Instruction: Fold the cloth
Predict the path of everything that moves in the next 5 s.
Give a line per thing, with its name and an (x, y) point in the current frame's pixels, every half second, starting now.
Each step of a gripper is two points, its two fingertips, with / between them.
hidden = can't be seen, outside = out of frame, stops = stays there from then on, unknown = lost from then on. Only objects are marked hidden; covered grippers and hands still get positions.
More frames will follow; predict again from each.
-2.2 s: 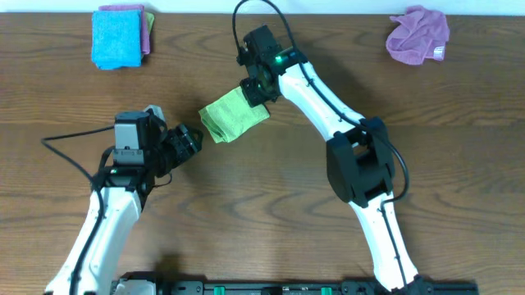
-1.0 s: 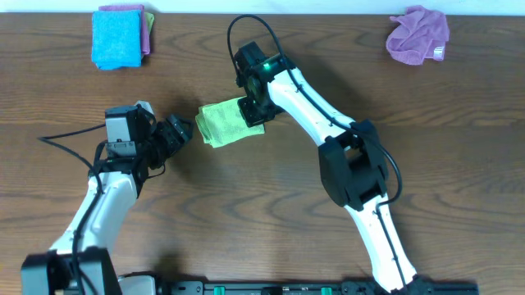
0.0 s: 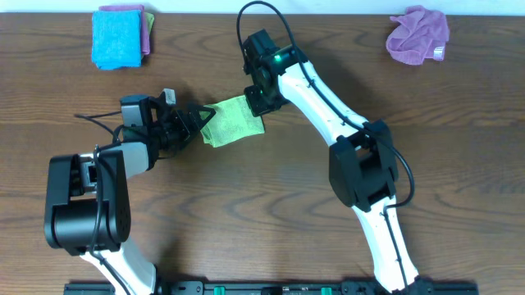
folded green cloth: (231, 120) (231, 120) (231, 120) (229, 114) (190, 68) (126, 6) (116, 13) (120, 22) (112, 28) (107, 33) (110, 35)
robot's left gripper: (200, 127)/(214, 112) (200, 128)/(214, 113) (201, 128)/(215, 114) (219, 132)/(220, 131) (196, 51)/(196, 51) outside (107, 14)/(107, 14) (111, 28)/(99, 0) (82, 29)/(63, 1) (72, 38)/(51, 10) (75, 49)/(57, 21)
robot's right gripper: (261, 107)/(261, 107) (261, 103)/(261, 103) (258, 106)/(258, 106) (252, 108)/(252, 108) (282, 85)/(282, 85) (299, 77)/(299, 77) (300, 83)/(300, 83) (297, 85)/(297, 85) (297, 85)/(297, 85) (291, 88)/(291, 88) (291, 88)/(291, 88)

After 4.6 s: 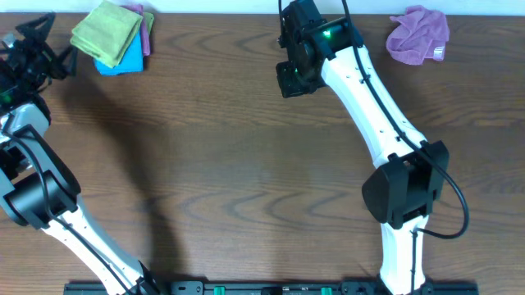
robot's left gripper: (73, 44)/(52, 15) (74, 47)/(57, 19) (64, 11)/outside outside outside (44, 31)/(86, 22) (87, 134)/(148, 137) (108, 208)/(156, 203) (120, 215)/(165, 208) (119, 207)/(164, 202) (137, 184)/(177, 179)
robot's right gripper: (291, 88)/(291, 88) (291, 88)/(291, 88) (279, 81)/(319, 69) (322, 79)/(372, 59) (347, 75)/(403, 54) (358, 81)/(416, 60) (375, 182)/(429, 166) (371, 230)/(419, 210) (368, 225)/(415, 205) (367, 236)/(413, 217) (367, 236)/(413, 217)

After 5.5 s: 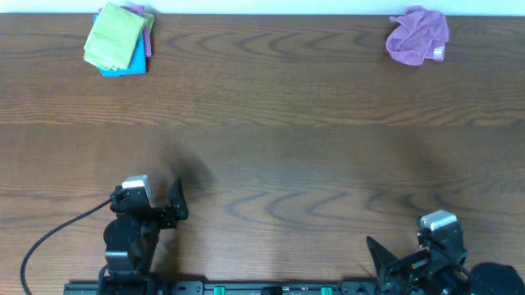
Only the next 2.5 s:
robot's right gripper: (367, 236)/(413, 217) (367, 236)/(413, 217) (367, 236)/(413, 217) (366, 209)/(413, 198) (348, 214)/(388, 204) (348, 214)/(388, 204)

